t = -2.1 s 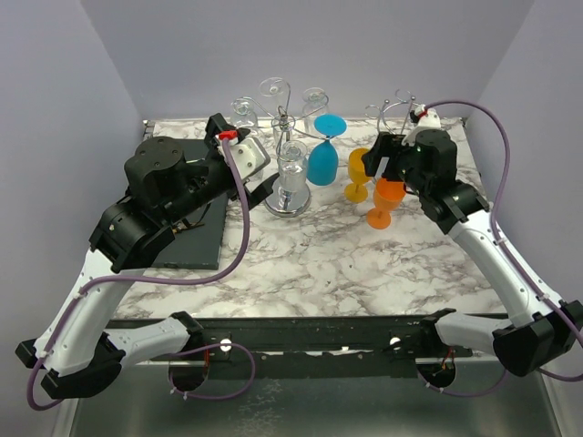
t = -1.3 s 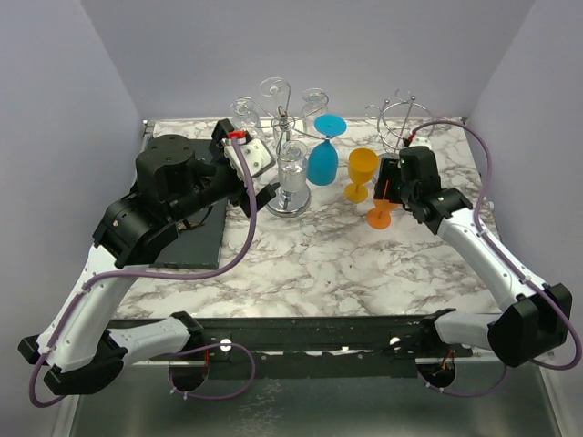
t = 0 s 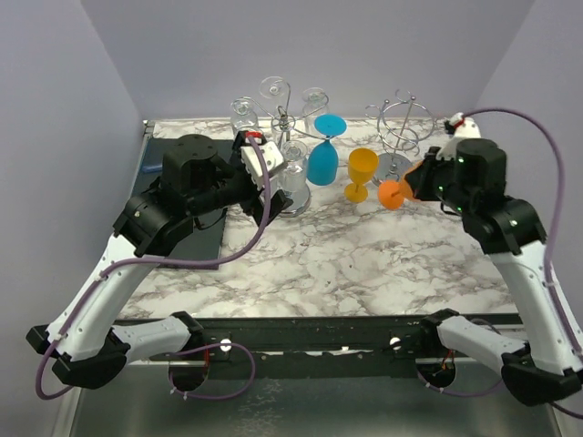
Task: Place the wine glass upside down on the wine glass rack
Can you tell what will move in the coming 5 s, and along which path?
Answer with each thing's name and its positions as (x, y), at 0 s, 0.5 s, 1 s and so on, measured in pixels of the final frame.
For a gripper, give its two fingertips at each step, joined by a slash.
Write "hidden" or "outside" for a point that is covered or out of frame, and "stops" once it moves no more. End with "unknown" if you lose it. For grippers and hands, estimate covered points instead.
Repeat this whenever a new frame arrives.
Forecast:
orange wine glass: (407, 185) (414, 168) (400, 163) (385, 158) (373, 154) (361, 161) (345, 192) (333, 219) (328, 226) (323, 233) (328, 223)
robot's left gripper: (272, 163)/(294, 201) (298, 164)/(317, 199) (318, 157)/(335, 189) (334, 151)/(339, 160) (332, 131)/(333, 134) (330, 107)/(331, 109) (318, 146)/(319, 148) (324, 180)/(324, 182) (325, 198)/(325, 199) (323, 203)/(322, 205) (327, 198)/(326, 199)
robot's right gripper: (410, 175)/(410, 175) (424, 165)/(424, 165) (402, 161)/(402, 161) (399, 159)/(400, 159) (395, 184)/(405, 168) (408, 199)/(423, 182) (378, 161)/(394, 155) (367, 155)/(385, 155) (357, 162)/(372, 163) (346, 176)/(353, 178) (343, 185)/(348, 187)

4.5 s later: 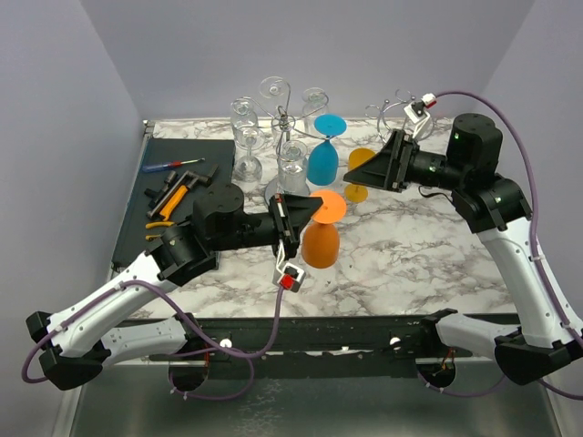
orange wine glass: (323, 233) (328, 223) (332, 213) (337, 199) (343, 181) (349, 164) (374, 124) (368, 106) (358, 101) (351, 99) (350, 103)
robot's left gripper: (323, 203)/(322, 204) (327, 198)/(326, 199) (333, 191)/(332, 192) (334, 184)/(333, 186) (324, 171)/(317, 195) (287, 140)/(299, 183) (238, 92)/(278, 136) (220, 94)/(264, 132) (227, 100)/(268, 139) (236, 109)/(273, 148) (234, 110)/(271, 149)
robot's right gripper: (346, 175)/(353, 178) (343, 185)/(348, 187) (344, 186)/(346, 188) (345, 184)/(345, 184) (350, 167)/(350, 167) (350, 149)/(350, 149) (378, 107)/(378, 107) (376, 91)/(376, 91) (369, 81)/(369, 81) (366, 77)/(366, 78) (363, 83)/(363, 83)

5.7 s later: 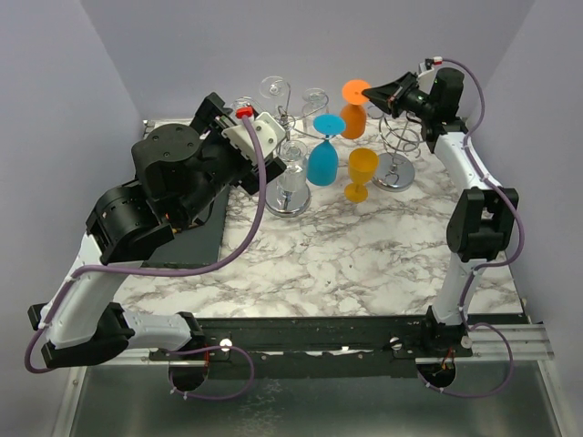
orange wine glass: (353, 112) (360, 107) (362, 111) (361, 122) (360, 127) (363, 129) (366, 135) (367, 152) (351, 148) (347, 148) (357, 148)
robot's right gripper: (365, 94)/(365, 94) (371, 86)/(371, 87) (359, 104)/(359, 104) (368, 103)/(368, 103) (372, 109)/(372, 109) (375, 113)/(375, 114) (380, 113)/(381, 116) (389, 108)/(391, 118) (395, 109)/(399, 117) (368, 157)/(379, 162) (360, 162)/(371, 164)

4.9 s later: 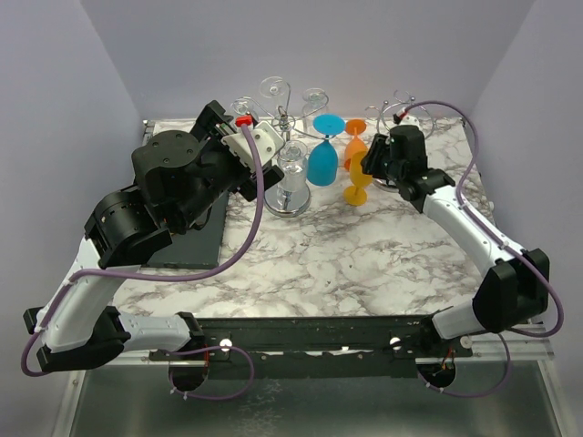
yellow wine glass: (361, 176) (363, 176) (371, 169) (396, 136) (417, 127) (396, 128) (387, 131) (363, 142) (323, 178) (305, 229) (307, 224)
robot's left gripper: (233, 119)/(269, 158) (233, 119)/(269, 158) (233, 119)/(269, 158) (255, 130)/(289, 168) (303, 130)/(337, 160) (307, 107)/(342, 129) (326, 119)/(341, 131) (326, 108)/(327, 109) (292, 139)/(293, 141) (297, 199)/(297, 199) (307, 200)/(307, 201)
robot's right gripper: (362, 161)/(374, 164) (351, 169)/(362, 169) (356, 174)/(357, 174) (393, 135)/(393, 135) (438, 126)/(438, 126) (413, 130)/(413, 130) (407, 136)/(407, 136) (390, 149)/(400, 142) (415, 168)/(426, 163) (337, 162)/(343, 166) (335, 176)/(337, 180)

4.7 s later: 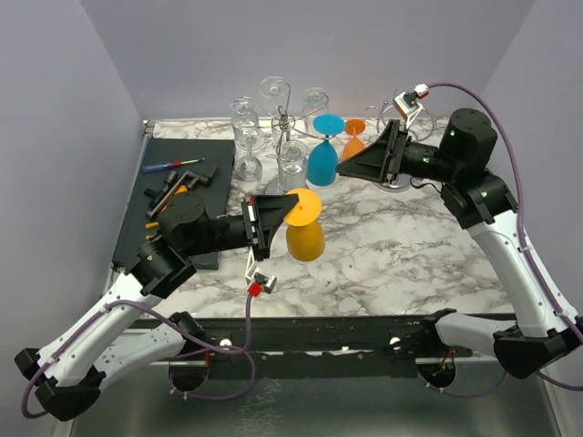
yellow wine glass: (304, 227) (309, 222) (313, 216) (319, 205) (343, 181) (381, 163) (400, 164) (404, 167) (405, 167) (405, 164) (409, 164)
robot's left gripper: (299, 200)/(299, 201) (310, 200)/(310, 200) (313, 191)/(313, 191) (317, 178)/(311, 194) (294, 162)/(297, 195) (276, 145)/(291, 189) (275, 147)/(293, 191) stops
robot's right gripper: (338, 166)/(341, 169) (333, 180)/(335, 184) (324, 185)/(325, 188) (323, 187)/(323, 187) (362, 153)/(362, 153) (403, 132)/(403, 132) (419, 145)/(419, 145) stops

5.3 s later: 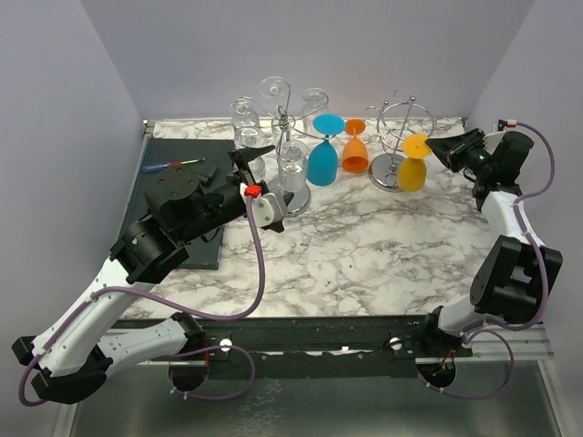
orange wine glass: (355, 148) (355, 148) (355, 148) (355, 148) (355, 148) (355, 148) (355, 148) (355, 148) (357, 153) (360, 161) (353, 168)
yellow wine glass: (413, 165) (403, 171) (404, 172) (404, 172) (403, 171) (398, 168) (394, 165) (393, 162) (398, 166) (405, 172) (405, 172)
robot's left gripper: (275, 148)/(294, 193) (275, 146)/(294, 192) (273, 148)/(294, 193) (268, 147)/(290, 192) (266, 148)/(289, 193) (266, 150)/(289, 195) (266, 159)/(287, 203) stops
robot's right gripper: (428, 141)/(428, 143) (430, 141)/(433, 152) (435, 137)/(447, 148) (354, 184)/(372, 191) (345, 190)/(361, 198) (337, 172)/(351, 180) (334, 158)/(349, 165) (344, 155)/(349, 158) (346, 167)/(346, 167) (352, 174)/(352, 174) (348, 186)/(348, 186)

